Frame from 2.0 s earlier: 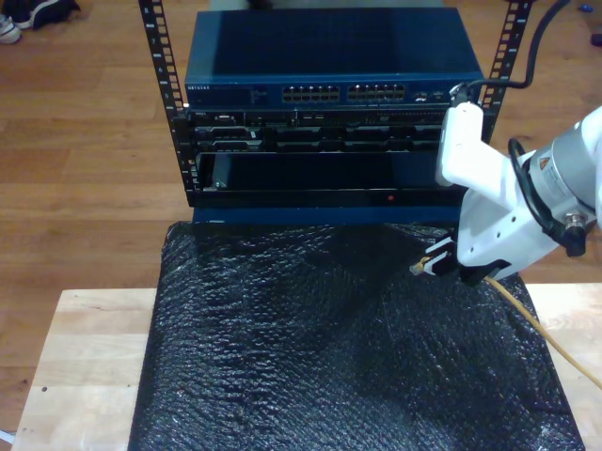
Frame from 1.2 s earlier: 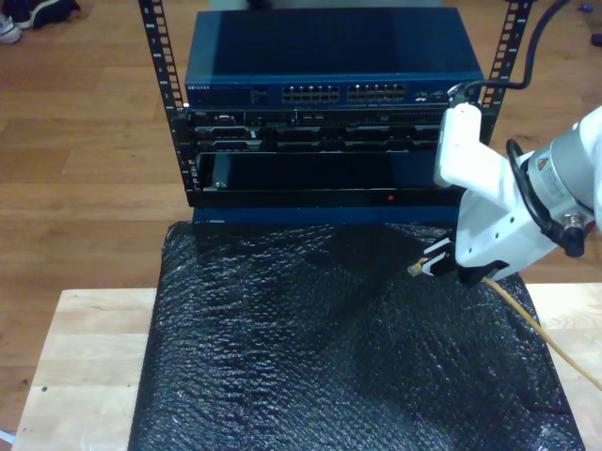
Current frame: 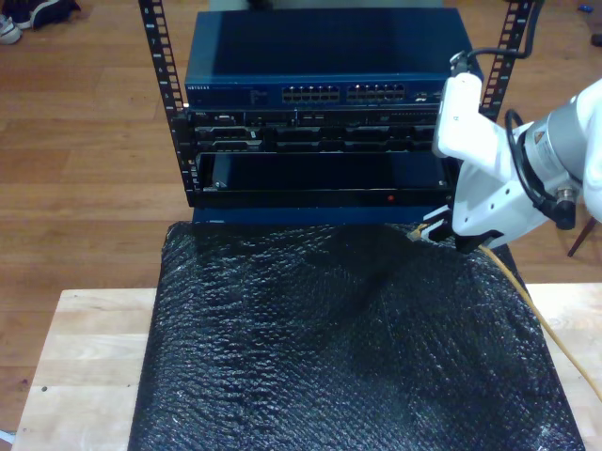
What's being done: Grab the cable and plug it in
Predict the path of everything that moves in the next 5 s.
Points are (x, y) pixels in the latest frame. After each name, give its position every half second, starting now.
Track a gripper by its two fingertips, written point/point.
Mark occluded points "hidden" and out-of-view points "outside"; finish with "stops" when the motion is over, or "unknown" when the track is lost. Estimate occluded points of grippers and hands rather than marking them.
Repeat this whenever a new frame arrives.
yellow ethernet cable: (521, 292) (531, 284) (520, 286) (510, 286) (514, 279) (513, 278) (509, 278) (503, 279) (497, 272) (495, 267) (497, 267)
robot's right gripper: (432, 237)/(434, 230) (443, 204)/(444, 197) (422, 189)/(422, 181) (397, 169)/(397, 161) (402, 172)/(402, 165) (401, 171)/(401, 163) (390, 174)/(390, 167) (383, 179)/(382, 172) (377, 172)/(377, 164) (371, 162)/(371, 155) (372, 159)/(372, 152)

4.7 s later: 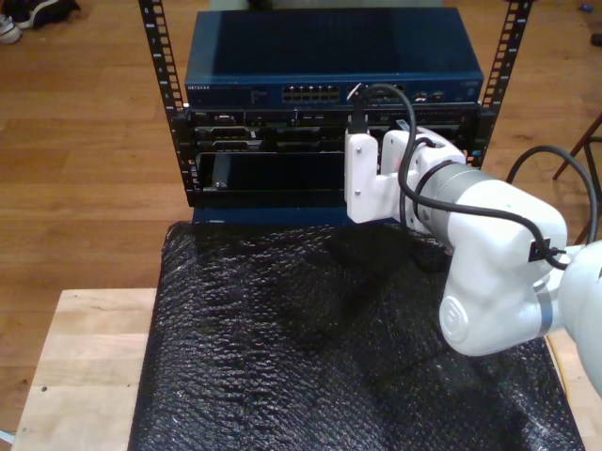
yellow ethernet cable: (495, 267) (498, 267) (496, 262) (493, 257) (491, 254) (492, 254) (493, 254) (492, 251) (489, 247) stops
robot's right gripper: (371, 157)/(371, 150) (373, 153)/(373, 146) (373, 137)/(374, 130) (372, 116)/(373, 110) (389, 112)/(391, 106) (398, 122)/(399, 116) (407, 127)/(408, 122) (396, 119)/(398, 114) (395, 114)/(397, 109) (401, 116)/(402, 111) (405, 115)/(406, 110)

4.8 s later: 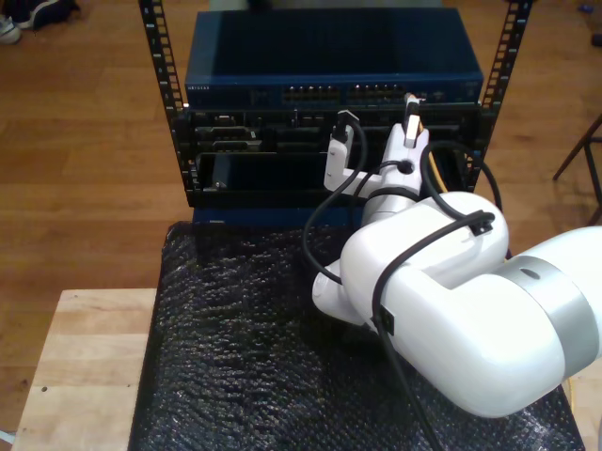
robot's right gripper: (405, 114)/(406, 109) (404, 115)/(405, 110) (398, 110)/(399, 106) (396, 107)/(397, 103) (397, 106)/(398, 101) (397, 107)/(398, 102) (397, 108)/(398, 103) (397, 108)/(398, 104) (396, 106)/(397, 101) stops

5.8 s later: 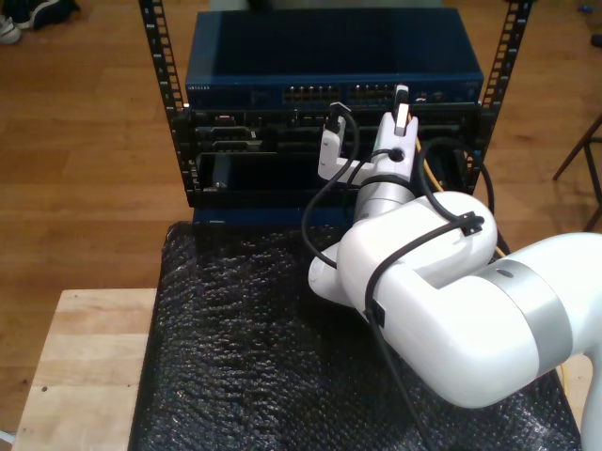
robot's right gripper: (395, 103)/(396, 98) (390, 107)/(392, 98) (396, 115)/(398, 97) (399, 122)/(403, 96) (409, 114)/(416, 77) (475, 106)/(481, 51) outside outside outside outside outside

